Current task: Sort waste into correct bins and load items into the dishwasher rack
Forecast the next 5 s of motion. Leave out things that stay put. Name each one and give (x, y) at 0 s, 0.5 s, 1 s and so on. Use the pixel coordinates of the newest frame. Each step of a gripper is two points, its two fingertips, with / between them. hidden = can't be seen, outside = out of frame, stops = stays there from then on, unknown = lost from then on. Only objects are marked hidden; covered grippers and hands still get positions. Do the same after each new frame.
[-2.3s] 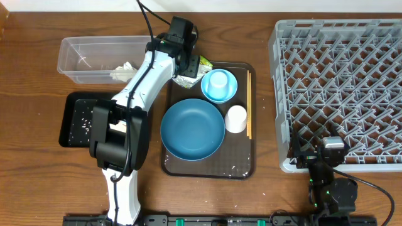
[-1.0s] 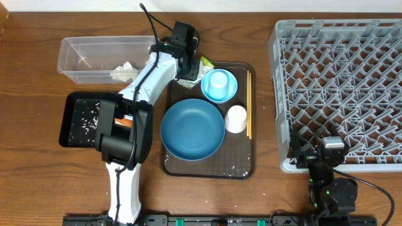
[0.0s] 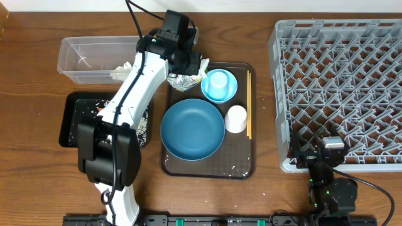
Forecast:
crumpled white napkin: (201, 68) (195, 47) (146, 37) (139, 60) hidden (136, 60) stops
yellow and silver wrapper: (187, 78) (185, 77) (185, 77) (185, 77) (185, 77) (185, 77) (186, 77) (187, 78) (190, 75) (194, 70) (190, 72)
robot's left gripper: (192, 66)/(193, 67) (182, 46)/(183, 46) (126, 34)/(127, 33) (123, 51)/(131, 47) (174, 58)/(188, 57) (168, 69)/(183, 65) (166, 64)/(182, 63) (165, 66)/(179, 72) (163, 70)/(174, 75) (170, 74)/(170, 75) (179, 60)/(179, 61)

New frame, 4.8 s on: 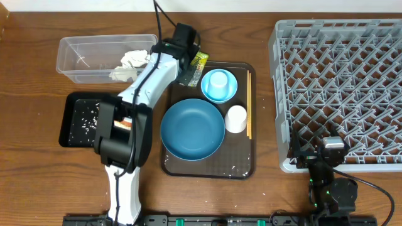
crumpled white napkin: (135, 60) (135, 60) hidden (135, 60) (135, 60) (135, 60) (135, 60) hidden (139, 59) (139, 61) (141, 70)
yellow and silver wrapper: (195, 69) (181, 75) (186, 81) (187, 82) (187, 83) (188, 84) (185, 68) (157, 48) (128, 56) (141, 57) (141, 67)
robot's left gripper: (177, 72)/(177, 73) (175, 50)/(176, 50) (156, 55)/(169, 57) (171, 82)/(185, 81) (175, 92)/(188, 89) (183, 91)/(183, 90) (182, 67)/(182, 67) (136, 48)/(137, 47) (121, 56)/(122, 54) (119, 67)/(128, 48) (119, 78)/(129, 58)

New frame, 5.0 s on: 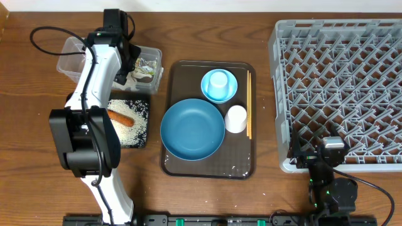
robot's left gripper: (119, 78)/(129, 58) (122, 68)/(132, 48) (117, 61)/(130, 42) (125, 90)/(130, 85) (138, 94)/(139, 93) (145, 88)/(146, 87) (145, 85)/(146, 84) (146, 93)/(147, 91) (143, 104)/(145, 102) (99, 108)/(115, 88) (67, 126)/(82, 97)

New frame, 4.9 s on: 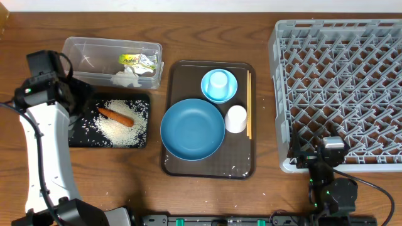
robot's right gripper: (294, 128)/(330, 127) (278, 133)/(310, 119) (287, 147)/(308, 122) (278, 128)/(301, 103) (251, 97)/(276, 86) (227, 100)/(253, 83) (231, 94)/(260, 89) (224, 107)/(254, 102) (225, 112)/(254, 108) (219, 118)/(247, 112) (226, 116)/(245, 113)

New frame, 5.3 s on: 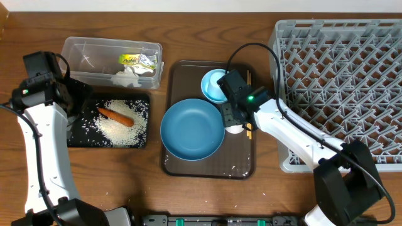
pale pink cup: (235, 120) (269, 108) (341, 101) (397, 99) (387, 114) stops
light blue cup: (219, 83) (219, 83) (219, 83) (219, 83) (219, 83) (219, 83) (219, 83) (219, 83) (219, 83) (219, 83) (269, 58)
wooden chopstick: (247, 104) (243, 103) (237, 102) (233, 102) stops
robot's right gripper: (227, 117)/(245, 113) (257, 75)/(277, 75) (370, 60)/(391, 70) outside (401, 88)/outside (374, 69)/(394, 86) (259, 53)/(285, 52) (205, 76)/(230, 71) (208, 82)/(232, 78) (210, 80)/(226, 78) (247, 30)/(266, 30)

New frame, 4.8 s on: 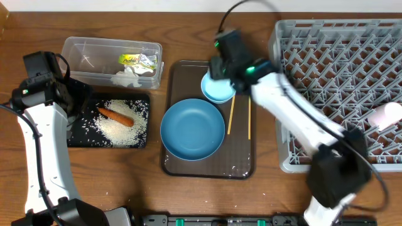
light blue cup: (220, 69) (343, 42) (389, 78) (372, 90) (366, 97) stops
robot's right gripper: (212, 64)/(229, 62) (348, 26)/(369, 34) (397, 58)/outside (378, 65)/outside (368, 62)/(395, 78) (276, 36)/(304, 38) (174, 96)/(196, 84) (155, 143)/(171, 129) (162, 150)/(173, 139) (169, 149)/(174, 145) (164, 144)/(164, 144)

